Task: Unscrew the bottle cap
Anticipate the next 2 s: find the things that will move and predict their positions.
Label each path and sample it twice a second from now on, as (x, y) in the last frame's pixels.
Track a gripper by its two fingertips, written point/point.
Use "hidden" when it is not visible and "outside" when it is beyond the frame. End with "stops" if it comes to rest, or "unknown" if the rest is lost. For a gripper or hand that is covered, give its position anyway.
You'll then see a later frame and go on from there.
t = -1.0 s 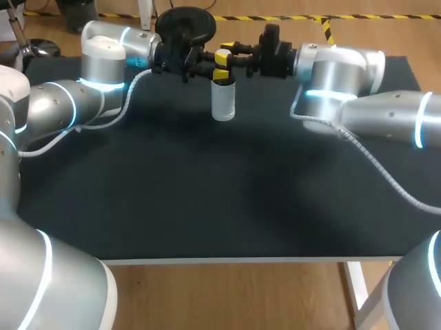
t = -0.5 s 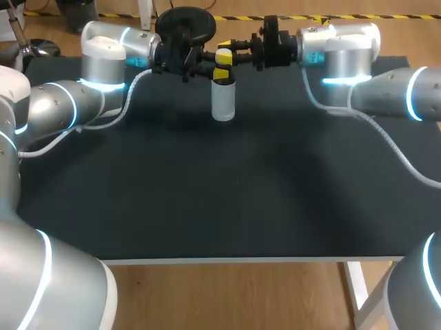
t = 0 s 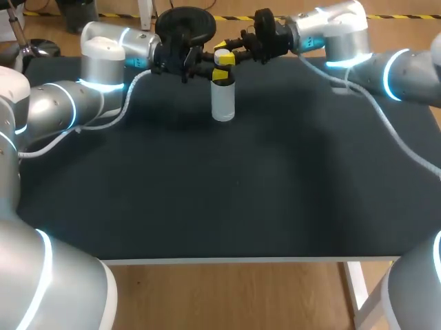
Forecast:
white bottle cap: (223, 55) (222, 52) (222, 49) (235, 44) (260, 62)
robot's right gripper: (217, 60)/(213, 53) (220, 61)/(214, 53) (218, 54)/(213, 47) (227, 44)/(222, 36) (261, 66)/(255, 59)

